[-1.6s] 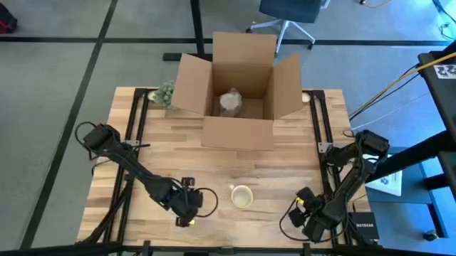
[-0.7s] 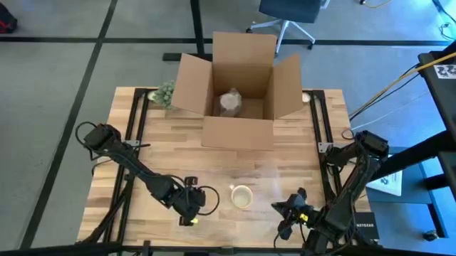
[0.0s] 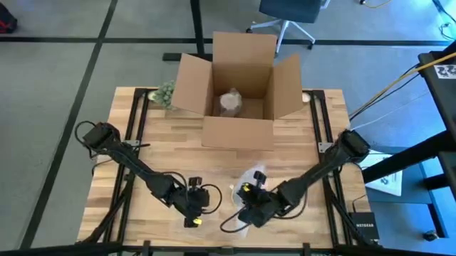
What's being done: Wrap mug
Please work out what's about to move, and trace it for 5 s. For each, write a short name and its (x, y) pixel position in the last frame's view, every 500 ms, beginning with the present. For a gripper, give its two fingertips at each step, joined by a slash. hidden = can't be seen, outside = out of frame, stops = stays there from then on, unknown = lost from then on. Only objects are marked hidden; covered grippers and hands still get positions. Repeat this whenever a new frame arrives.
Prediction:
left gripper: (200, 213)/(202, 200) (218, 207)/(218, 195) (235, 201)/(235, 190) (239, 197)/(239, 192) (237, 198)/(238, 192) (237, 200)/(237, 190) (240, 198)/(240, 190) (239, 197)/(239, 193) stops
right gripper: (242, 198)/(245, 195) (243, 198)/(246, 195) (244, 197)/(246, 194) (243, 197)/(246, 194) (243, 198)/(246, 196) (242, 199)/(245, 196) (241, 199)/(244, 196) (241, 203)/(251, 193) (248, 207)/(261, 195) (260, 212)/(272, 200) (249, 207)/(259, 193)

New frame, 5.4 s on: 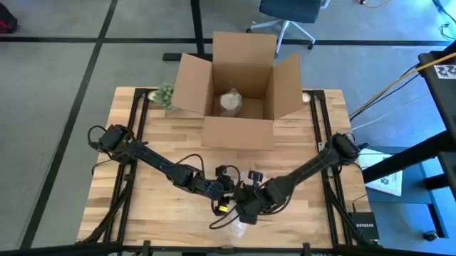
right gripper: (236, 201)/(243, 186) (231, 201)/(236, 191) (231, 203)/(236, 193) (233, 204)/(238, 193) (236, 204)/(241, 193) (236, 204)/(242, 193) (232, 204)/(238, 192) (231, 205)/(236, 193) (242, 204)/(247, 193) (253, 214)/(258, 204) (238, 208)/(243, 196)

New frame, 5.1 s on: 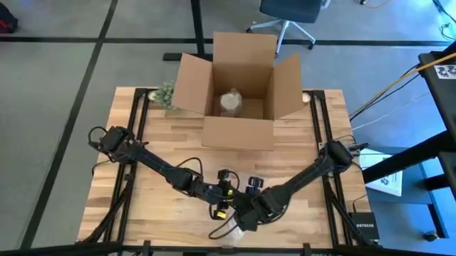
clear bubble wrap sheet: (227, 206) (227, 206) (227, 206) (227, 206) (228, 207) (231, 211) (232, 213) (231, 215) (228, 216) (224, 217) (223, 217)
right gripper: (235, 206)/(240, 195) (231, 204)/(236, 193) (235, 202)/(239, 193) (235, 203)/(239, 195) (235, 204)/(239, 198) (239, 203)/(242, 197) (244, 213)/(248, 207) (245, 221)/(249, 214) (247, 222)/(250, 215) stops

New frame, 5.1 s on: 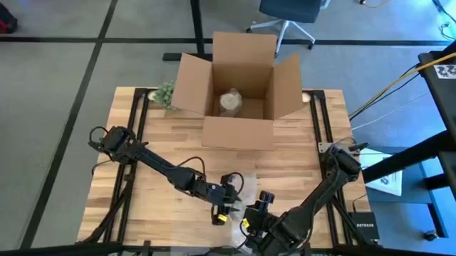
left gripper: (239, 210)/(242, 201) (226, 206)/(229, 196) (228, 200)/(231, 190) (230, 194)/(233, 185) (230, 199)/(233, 189) (229, 206)/(232, 196) (228, 210)/(232, 201) (228, 210)/(232, 201) (228, 210)/(232, 201) (228, 209)/(232, 199) (220, 216)/(225, 204)
right gripper: (247, 221)/(252, 213) (230, 214)/(234, 207) (228, 213)/(231, 206) (225, 212)/(229, 205) (226, 211)/(229, 204) (228, 210)/(231, 203) (228, 210)/(232, 203) (227, 211)/(231, 203) (227, 211)/(230, 204) (222, 204)/(225, 197) (218, 207)/(222, 200)

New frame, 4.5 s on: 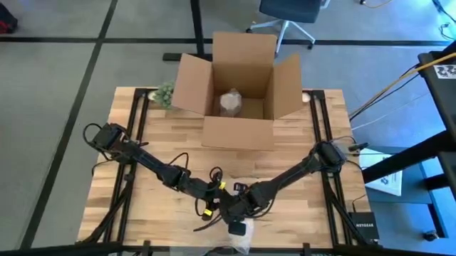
white mug: hidden hidden hidden hidden hidden hidden (228, 212) (233, 208) (238, 204) (240, 203) (241, 201)
clear bubble wrap sheet: (220, 217) (217, 218) (215, 218) (215, 218) (216, 218) (219, 217) (221, 216) (228, 209) (235, 201) (237, 198) (237, 197)
left gripper: (228, 209)/(232, 199) (220, 216)/(225, 204) (217, 220)/(221, 206) (219, 218)/(222, 206) (220, 218)/(223, 206) (223, 217)/(225, 206) (225, 216)/(226, 206) (228, 214)/(229, 204) (232, 212)/(232, 202) stops
right gripper: (222, 204)/(225, 197) (218, 207)/(222, 200) (217, 208)/(220, 201) (217, 207)/(221, 200) (220, 209)/(224, 202) (228, 215)/(232, 208) (236, 221)/(239, 214) (244, 219)/(248, 211) (253, 214)/(257, 207) (254, 207)/(257, 201) (253, 201)/(255, 197)

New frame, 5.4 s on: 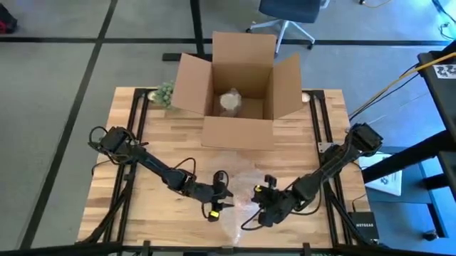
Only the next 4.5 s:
white mug: (241, 199) (243, 193) (243, 191) hidden hidden hidden hidden hidden hidden (239, 190)
clear bubble wrap sheet: (236, 194) (237, 185) stops
left gripper: (234, 206)/(234, 196) (242, 203)/(243, 193) (241, 202)/(242, 193) (240, 201)/(241, 192) (238, 198)/(239, 189) (237, 195)/(238, 186) stops
right gripper: (252, 201)/(254, 197) (252, 197)/(255, 193) (249, 192)/(252, 187) (240, 184)/(244, 177) (237, 184)/(241, 177) (234, 185)/(237, 178) (233, 185)/(236, 178) (232, 187)/(235, 180) (233, 186)/(237, 179) (242, 180)/(246, 171)

